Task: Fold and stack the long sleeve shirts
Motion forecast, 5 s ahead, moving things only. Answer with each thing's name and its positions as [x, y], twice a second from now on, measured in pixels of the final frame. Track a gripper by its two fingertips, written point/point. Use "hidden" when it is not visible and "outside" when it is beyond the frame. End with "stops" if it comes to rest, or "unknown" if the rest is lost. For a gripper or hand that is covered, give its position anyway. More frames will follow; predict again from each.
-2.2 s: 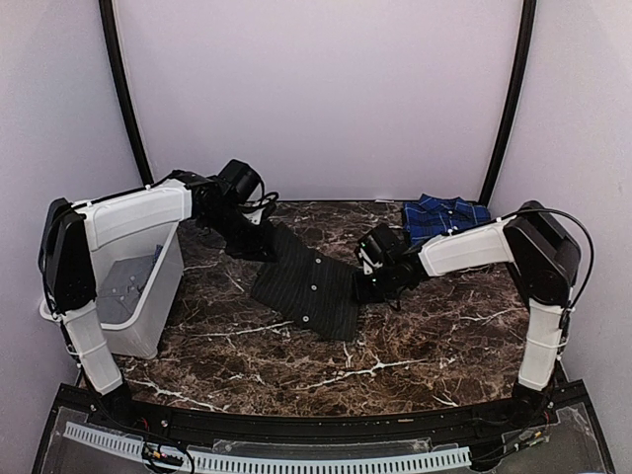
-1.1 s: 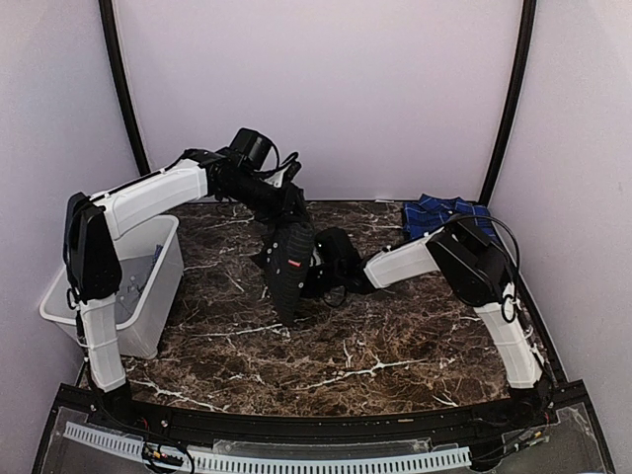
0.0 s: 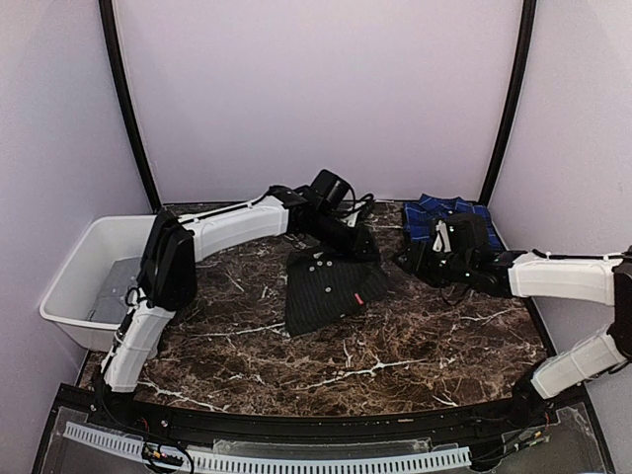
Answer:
dark pinstriped shirt: [333, 289] [345, 294] [345, 294] [346, 295] [348, 296] [342, 296] [306, 294] [278, 296] stops
left gripper: [376, 261]/[379, 256] [356, 245]/[362, 240] [315, 267]/[320, 261] [297, 295]/[301, 288] [297, 305]/[300, 300] [292, 309]/[294, 304] [258, 305]/[260, 301] [230, 305]/[233, 301] [239, 271]/[244, 265] [258, 246]/[263, 240] [267, 238]/[271, 232]
right gripper: [394, 263]/[395, 256] [390, 290]/[393, 282] [390, 305]/[393, 297] [393, 317]/[396, 310] [396, 316]/[398, 309] [395, 289]/[398, 281] [399, 264]/[401, 253] [396, 254]/[396, 242] [392, 252]/[392, 240] [388, 255]/[388, 243] [390, 257]/[388, 247]

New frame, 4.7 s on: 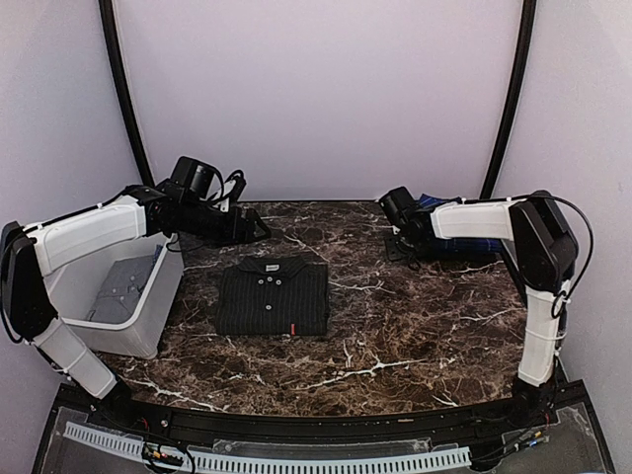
dark pinstriped shirt: [273, 296] [273, 296] [273, 296] [273, 296] [273, 296] [276, 296] [284, 294] [292, 292] [297, 290] [297, 289] [299, 285]
blue plaid shirt: [450, 225] [450, 225] [447, 228] [430, 246] [419, 258] stops
black folded shirt: [450, 239] [450, 239] [447, 242] [428, 261] [417, 273] stops
left gripper: [266, 238]/[271, 232] [267, 237]/[272, 231] [268, 238]/[274, 232] [267, 243]/[274, 237] [267, 247]/[274, 241] [266, 253]/[272, 247] [261, 268]/[266, 262] [256, 283]/[260, 277] [254, 293]/[257, 288] [258, 293]/[260, 289] [262, 292]/[264, 287]
right gripper: [387, 257]/[386, 245] [392, 258]/[390, 248] [395, 267]/[393, 260] [377, 286]/[375, 280] [352, 294]/[351, 287] [329, 287]/[329, 279] [335, 290]/[335, 282] [341, 292]/[341, 285] [343, 292]/[343, 286] [338, 289]/[338, 284] [331, 283]/[331, 278]

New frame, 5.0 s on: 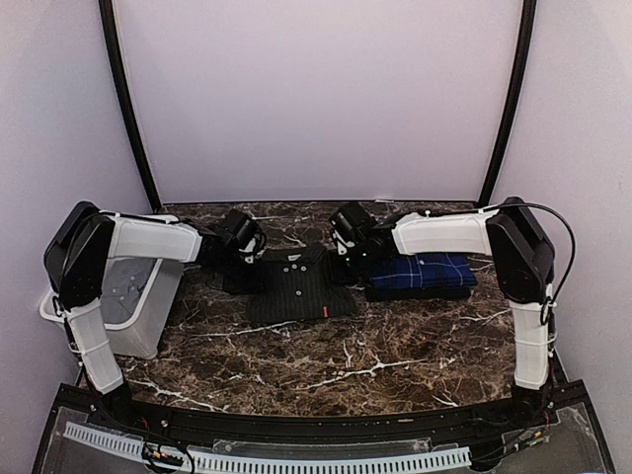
dark pinstriped shirt: [299, 284] [317, 261] [377, 233] [418, 241] [426, 246] [423, 253] stops
left gripper: [263, 291]/[265, 286] [283, 253]/[285, 248] [337, 234]/[339, 229] [384, 243]/[386, 238] [392, 245]/[394, 240] [385, 256]/[387, 251] [378, 256]/[381, 250] [365, 247]/[368, 238] [356, 233]/[359, 223] [334, 220]/[335, 209] [312, 217]/[313, 205]
right gripper: [331, 282]/[331, 277] [345, 253]/[344, 248] [403, 229]/[402, 224] [443, 235]/[442, 230] [454, 239]/[453, 234] [464, 241]/[463, 234] [457, 240]/[457, 232] [457, 268]/[458, 259] [430, 267]/[430, 254] [376, 301]/[376, 288] [358, 307]/[358, 294]

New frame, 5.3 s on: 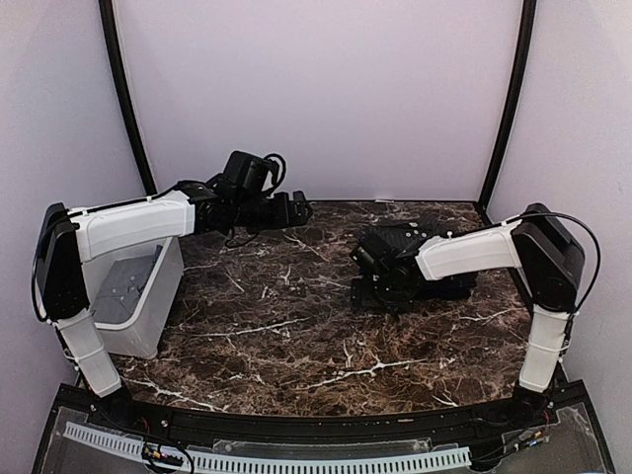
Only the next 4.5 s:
dark pinstriped shirt: [419, 254] [425, 232] [429, 213] [424, 208] stops
blue plaid shirt: [419, 258] [425, 240] [428, 224] [424, 217] stops
black folded shirt: [417, 273] [424, 253] [430, 236] [426, 229] stops
left gripper: [309, 216]/[310, 205] [306, 218]/[307, 207] [303, 220]/[304, 209] [301, 222]/[302, 211] [300, 222]/[301, 211] [290, 214]/[291, 203] [274, 215]/[275, 204] [267, 216]/[268, 205] stops
right gripper: [352, 303]/[352, 290] [373, 277]/[372, 266] [388, 252]/[386, 243] [380, 237]/[379, 228] [389, 237]/[390, 227] [406, 228]/[407, 214] [431, 224]/[428, 209] [443, 227]/[440, 209] stops

